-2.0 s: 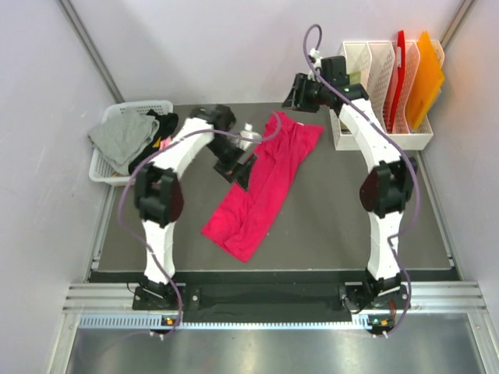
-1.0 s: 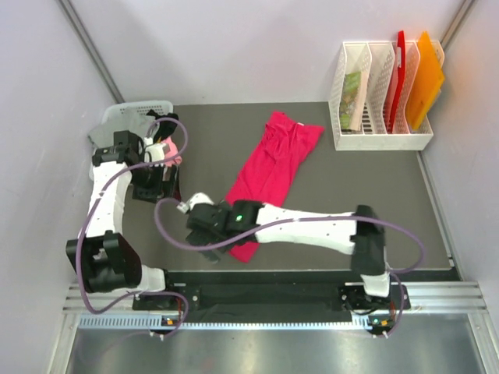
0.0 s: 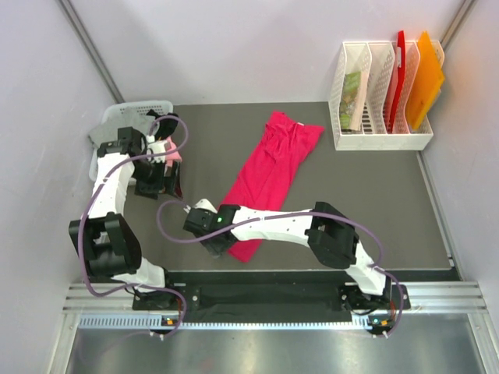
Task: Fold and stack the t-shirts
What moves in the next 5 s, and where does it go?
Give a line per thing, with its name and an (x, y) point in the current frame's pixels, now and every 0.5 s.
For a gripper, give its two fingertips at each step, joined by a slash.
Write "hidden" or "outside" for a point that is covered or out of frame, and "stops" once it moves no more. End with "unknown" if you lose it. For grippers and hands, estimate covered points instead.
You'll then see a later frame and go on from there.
red t-shirt: (263, 186) (263, 186) (263, 186) (263, 186) (263, 186) (263, 186) (263, 186) (263, 186) (256, 203) (254, 212) (261, 198)
robot's left gripper: (158, 198)/(182, 197) (157, 198)/(180, 196) (157, 199)/(180, 197) (156, 199)/(179, 197) (154, 199)/(177, 196) (153, 199)/(176, 196) (151, 198)/(174, 196) stops
robot's right gripper: (220, 250)/(233, 238) (225, 256)/(238, 244) (217, 249)/(230, 236) (221, 245)/(233, 234) (221, 247)/(232, 237) (221, 251)/(232, 241) (224, 248)/(229, 243) (228, 244)/(228, 244) (221, 279)/(221, 278) (221, 258)/(221, 258) (245, 213)/(245, 213)

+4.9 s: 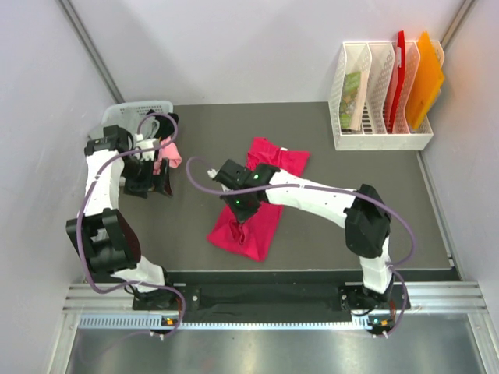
robot's left gripper: (148, 197)/(171, 195) (152, 196)/(174, 194) (156, 197)/(177, 195) (161, 201)/(182, 199) (162, 201)/(182, 199) (161, 201)/(182, 199) (160, 202)/(181, 201) stops
robot's right gripper: (240, 222)/(241, 222) (253, 204)/(253, 204) (253, 196)/(263, 191) (270, 166)/(291, 158) (233, 211)/(251, 201) (237, 220)/(255, 213) (239, 224)/(256, 217) (244, 218)/(260, 212) (243, 206)/(246, 205) (246, 178)/(247, 178) (232, 175)/(251, 173)

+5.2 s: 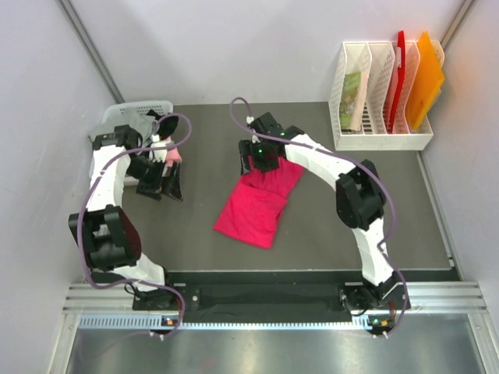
red t-shirt: (262, 192) (262, 192) (262, 192) (262, 192) (262, 192) (262, 192) (262, 192) (259, 200) (251, 222) (250, 224) (253, 216)
robot's right gripper: (242, 175)/(260, 172) (233, 227)/(246, 212) (241, 246)/(249, 231) (232, 250)/(238, 238) (239, 249)/(245, 238) (240, 238)/(246, 229) (240, 237)/(244, 231) (240, 237)/(240, 237) (222, 266)/(222, 266) (224, 249)/(224, 249) (245, 212)/(245, 212)

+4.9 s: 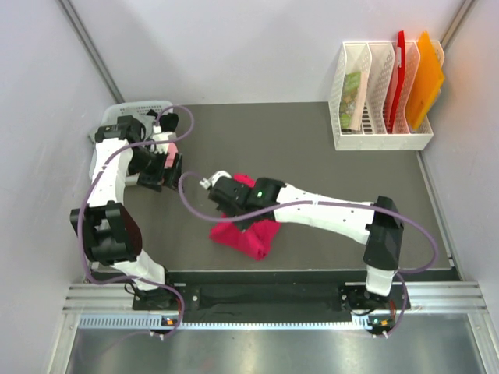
robot's left gripper: (162, 190)/(183, 192) (163, 191)/(184, 192) (163, 192)/(184, 192) (164, 197)/(185, 197) (164, 198)/(185, 198) (193, 194)/(211, 202) (224, 204)/(238, 218) (233, 215)/(244, 231) (231, 215)/(241, 233) (200, 173)/(215, 189) (186, 182)/(203, 197)
robot's right gripper: (241, 221)/(241, 221) (250, 200)/(250, 200) (256, 187)/(256, 187) (263, 184)/(263, 184) (262, 181)/(271, 175) (276, 175)/(289, 174) (265, 189)/(275, 194) (264, 204)/(273, 210) (268, 204)/(279, 209) (260, 189)/(272, 195) (237, 229)/(249, 233)

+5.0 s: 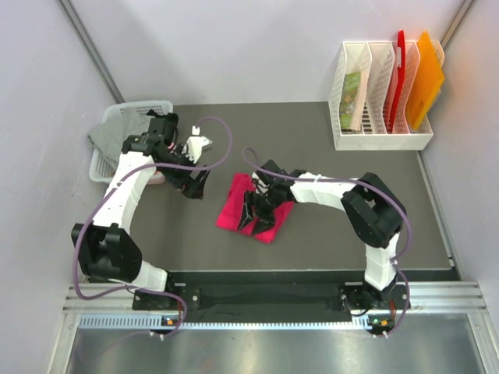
red t-shirt: (256, 209) (257, 210) (257, 210) (257, 210) (257, 210) (257, 210) (255, 210) (245, 215) (289, 206) (337, 196) (375, 207)
robot's left gripper: (186, 182)/(203, 197) (179, 179)/(197, 194) (176, 178)/(194, 193) (175, 179)/(193, 194) (169, 173)/(190, 188) (162, 172)/(185, 188) (164, 170)/(186, 185) (164, 169)/(186, 185) (160, 175)/(181, 192) (152, 180)/(173, 197) (127, 180)/(149, 196)
robot's right gripper: (238, 230)/(250, 234) (241, 238)/(254, 242) (231, 222)/(243, 226) (236, 232)/(248, 235) (273, 183)/(283, 188) (284, 187)/(295, 191) (279, 197)/(287, 201) (269, 214)/(270, 215) (311, 198)/(312, 198) (364, 208)/(365, 209) (405, 216)/(406, 216)

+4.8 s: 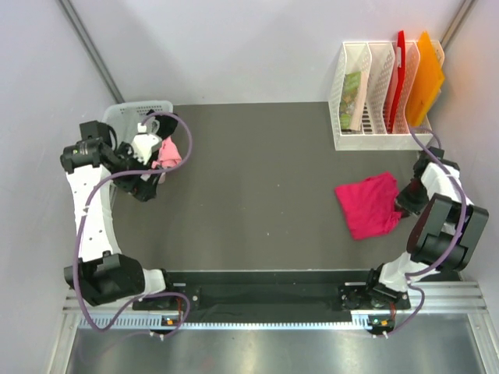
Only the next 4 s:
red t-shirt: (370, 206) (388, 211) (400, 217) (405, 222) stops
robot's left gripper: (134, 180)/(155, 195) (127, 180)/(148, 196) (127, 178)/(148, 194) (127, 173)/(148, 189) (126, 171)/(148, 186) (126, 173)/(149, 186) (127, 173)/(150, 184) (137, 178)/(160, 185) (143, 177)/(166, 180)
robot's right gripper: (398, 218)/(399, 218) (416, 222)/(417, 223) (428, 237)/(432, 240) (434, 185)/(456, 205) (400, 210)/(400, 210) (395, 215)/(395, 215) (396, 206)/(396, 206) (353, 158)/(378, 171) (304, 162)/(333, 161)

